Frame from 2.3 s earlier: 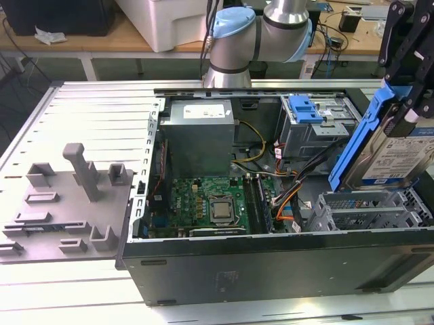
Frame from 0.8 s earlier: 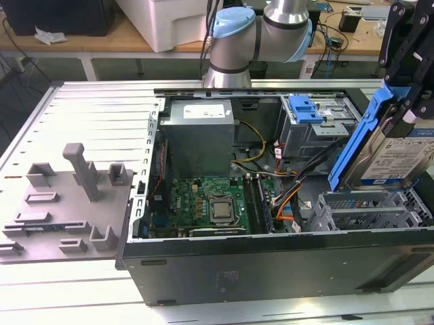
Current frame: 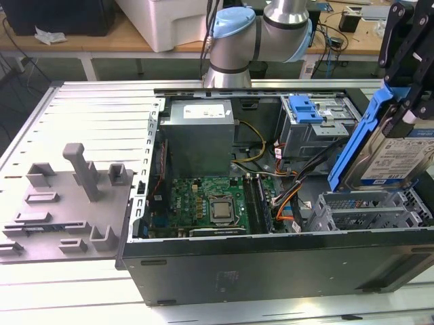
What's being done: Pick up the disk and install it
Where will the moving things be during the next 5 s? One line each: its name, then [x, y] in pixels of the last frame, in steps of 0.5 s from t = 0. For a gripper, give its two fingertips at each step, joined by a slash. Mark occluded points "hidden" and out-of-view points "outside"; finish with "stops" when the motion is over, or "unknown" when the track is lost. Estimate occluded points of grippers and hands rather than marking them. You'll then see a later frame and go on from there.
hard disk in blue caddy: [398, 141] [398, 142] [398, 142] [398, 143] [398, 145] [397, 146] [397, 148] [396, 149] [395, 151] stops
gripper: [381, 116]/[392, 133] [381, 117]/[392, 134] [380, 117]/[392, 134] [381, 119]/[392, 136] [381, 120]/[393, 137] [381, 121]/[392, 138] [380, 122]/[392, 139] [379, 124]/[391, 141] [379, 126]/[390, 143] stops

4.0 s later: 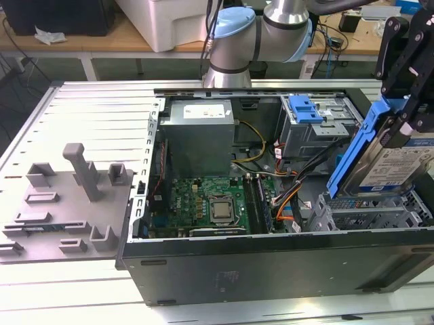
hard disk in blue caddy: [395, 151] [395, 152] [394, 153] [394, 154] [393, 155] [393, 156] [393, 157] [392, 158] [392, 160] stops
gripper: [379, 126]/[390, 143] [378, 127]/[390, 144] [378, 128]/[389, 145] [377, 129]/[388, 146] [376, 131]/[388, 147] [376, 131]/[387, 148] [376, 132]/[387, 149] [375, 133]/[387, 150] [375, 135]/[386, 152] stops

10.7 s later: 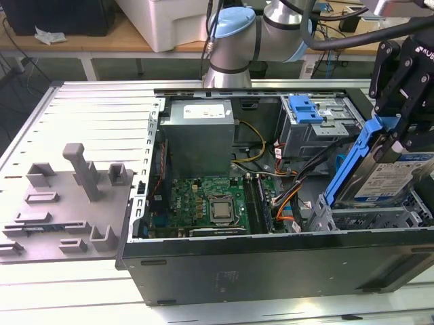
hard disk in blue caddy: [389, 165] [387, 166] [386, 168] [384, 170] [383, 172] [381, 174] [380, 176] [378, 178] [377, 180] [376, 181] [374, 183]
gripper: [373, 141]/[383, 158] [372, 143]/[382, 160] [371, 145]/[381, 162] [369, 147]/[379, 164] [368, 149]/[378, 166] [367, 151]/[377, 168] [365, 154]/[375, 171] [365, 155]/[374, 172] [363, 157]/[373, 174] [362, 159]/[372, 176] [361, 161]/[370, 178]

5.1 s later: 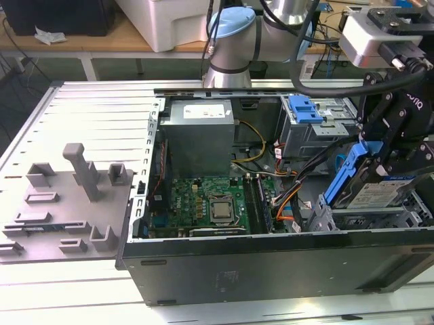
hard disk in blue caddy: [374, 183] [372, 186] [368, 192] [359, 205] [351, 217] [346, 225] stops
gripper: [361, 162]/[370, 179] [360, 164]/[368, 181] [359, 166]/[367, 182] [358, 167]/[366, 184] [356, 165]/[368, 187] [355, 161]/[370, 190] [355, 161]/[370, 190] [355, 161]/[370, 190] [355, 161]/[370, 190] [355, 161]/[370, 190] [352, 154]/[367, 182]

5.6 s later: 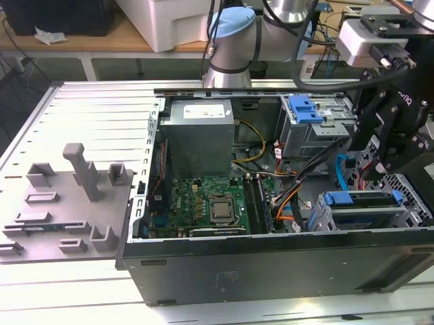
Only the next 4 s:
gripper: [357, 150]/[371, 176] [362, 150]/[376, 176] [368, 153]/[386, 176] [375, 153]/[393, 175] [381, 156]/[402, 176] [382, 156]/[403, 176] [382, 155]/[404, 174] [385, 155]/[406, 173] [387, 154]/[407, 170]

